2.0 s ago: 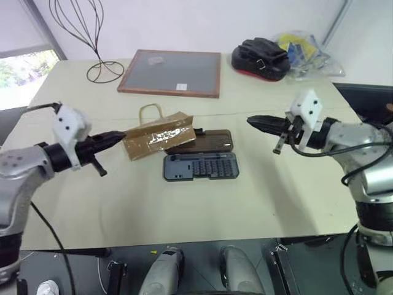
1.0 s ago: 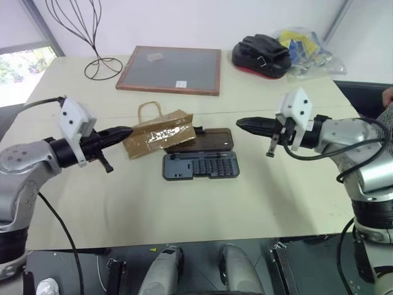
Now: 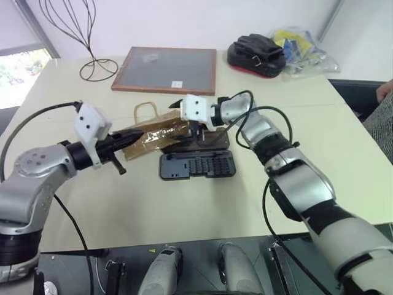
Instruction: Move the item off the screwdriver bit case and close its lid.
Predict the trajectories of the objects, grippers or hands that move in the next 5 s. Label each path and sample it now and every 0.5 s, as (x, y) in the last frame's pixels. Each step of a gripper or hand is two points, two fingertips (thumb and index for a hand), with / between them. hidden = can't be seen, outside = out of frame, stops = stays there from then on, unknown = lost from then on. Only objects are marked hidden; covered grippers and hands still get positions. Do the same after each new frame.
brown paper bag: (158, 133) (151, 133) (146, 121) (179, 104) (286, 92) (297, 114) stops
left gripper: (144, 131)/(144, 133) (141, 135)/(141, 137) (139, 137)/(140, 139) (141, 135)/(142, 137) (157, 136)/(157, 138) (160, 136)/(161, 138) (160, 134)/(160, 136) (162, 144)/(163, 146) (167, 154)/(168, 155) (173, 163)/(173, 165) (174, 165)/(174, 167)
right gripper: (168, 107)/(168, 137) (171, 118)/(171, 130) (171, 121)/(171, 125) (203, 85)/(203, 89) (303, 94)/(302, 97) (305, 124)/(303, 127) (316, 102)/(305, 122) (234, 98)/(227, 116) (211, 107)/(205, 124) (210, 113)/(205, 130) (212, 120)/(208, 136)
human hand: (382, 98)/(379, 103) (380, 97)/(376, 102) (375, 95)/(371, 100) (376, 96)/(373, 101) (379, 92)/(375, 94) (381, 100)/(378, 104) (378, 98)/(375, 103) (381, 99)/(377, 104) (379, 99)/(376, 103) (378, 98)/(374, 102) (376, 98)/(373, 102)

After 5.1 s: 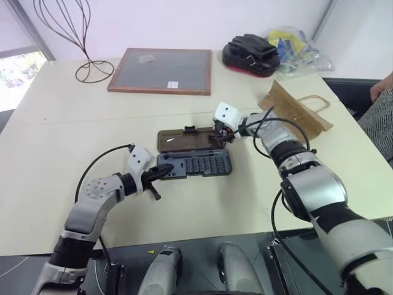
screwdriver bit case with tinted lid: (195, 154) (195, 154) (195, 154) (199, 163) (204, 178) (202, 177) (206, 165) (205, 163) (195, 166) stops
left gripper: (174, 165)/(174, 167) (168, 145)/(168, 147) (158, 115)/(159, 117) (154, 113)/(156, 115) (150, 110)/(151, 112) (148, 108)/(149, 110) (149, 106)/(150, 108) (149, 107)/(150, 108) (151, 108)/(153, 110) (155, 117)/(157, 118) (168, 156)/(168, 158)
right gripper: (213, 122)/(208, 137) (213, 125)/(209, 134) (215, 130)/(213, 133) (219, 136)/(217, 139) (216, 145)/(216, 149) (217, 146)/(217, 149) (226, 140)/(226, 143) (226, 138)/(226, 141) (214, 137)/(215, 140) (214, 130)/(212, 136) (223, 97)/(206, 114)

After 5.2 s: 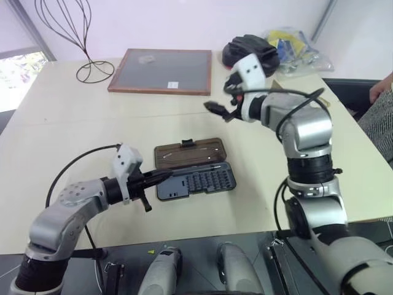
screwdriver bit case with tinted lid: (194, 170) (194, 170) (194, 170) (194, 170) (192, 171) (190, 172) (189, 172) (189, 172) (186, 171) (178, 167) (175, 167)
left gripper: (173, 171)/(173, 173) (174, 180)/(175, 182) (174, 182)/(175, 184) (173, 183)/(174, 184) (171, 183)/(171, 185) (170, 183)/(171, 185) (170, 183)/(171, 185) (170, 183)/(171, 185) (168, 184)/(168, 186) (166, 185)/(167, 187) (162, 180)/(162, 182)
right gripper: (226, 84)/(203, 104) (208, 115)/(198, 137) (206, 126)/(199, 146) (209, 130)/(201, 148) (204, 136)/(201, 141) (201, 138)/(200, 144) (199, 137)/(197, 148) (197, 136)/(193, 151) (195, 141)/(193, 148) (195, 142)/(193, 146) (193, 144)/(191, 148)
human hand: (375, 99)/(372, 103) (372, 96)/(368, 101) (358, 91)/(353, 95) (345, 87)/(340, 92) (343, 91)/(338, 96) (361, 91)/(357, 94) (371, 90)/(366, 93) (372, 87)/(364, 91) (373, 93)/(366, 97) outside outside

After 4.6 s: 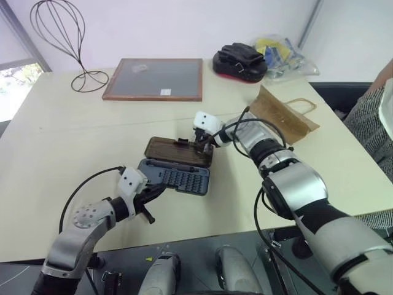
screwdriver bit case with tinted lid: (176, 166) (175, 167) (175, 167) (174, 167) (174, 165) (171, 169) (172, 170) (173, 171) (174, 172) (175, 178) (176, 185)
left gripper: (166, 185)/(166, 187) (161, 179)/(161, 180) (156, 172)/(156, 174) (151, 161)/(152, 163) (128, 127)/(129, 129) (134, 129)/(135, 131) (144, 145)/(148, 150) (149, 150)/(151, 153) (151, 154)/(151, 155) (153, 164)/(154, 165) (158, 176)/(158, 178)
right gripper: (195, 143)/(193, 146) (192, 144)/(191, 148) (190, 146)/(189, 150) (192, 143)/(192, 147) (195, 139)/(195, 143) (192, 142)/(192, 145) (191, 141)/(191, 144) (191, 135)/(188, 145) (214, 125)/(208, 141) (234, 123)/(226, 140) (235, 131)/(227, 147)

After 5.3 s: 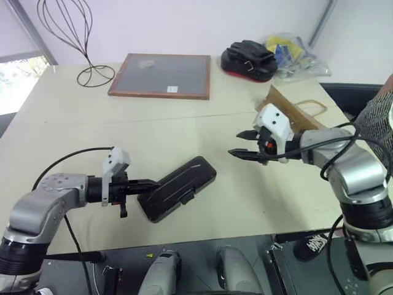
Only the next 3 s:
left gripper: (160, 184)/(160, 186) (167, 154)/(167, 156) (180, 160)/(180, 162) (185, 168)/(183, 170) (185, 169)/(184, 171) (184, 169)/(183, 171) (187, 165)/(187, 167)
right gripper: (236, 136)/(228, 151) (220, 161)/(215, 175) (198, 197)/(197, 200) (182, 199)/(181, 201) (175, 199)/(174, 201) (178, 197)/(177, 200) (198, 193)/(198, 196)

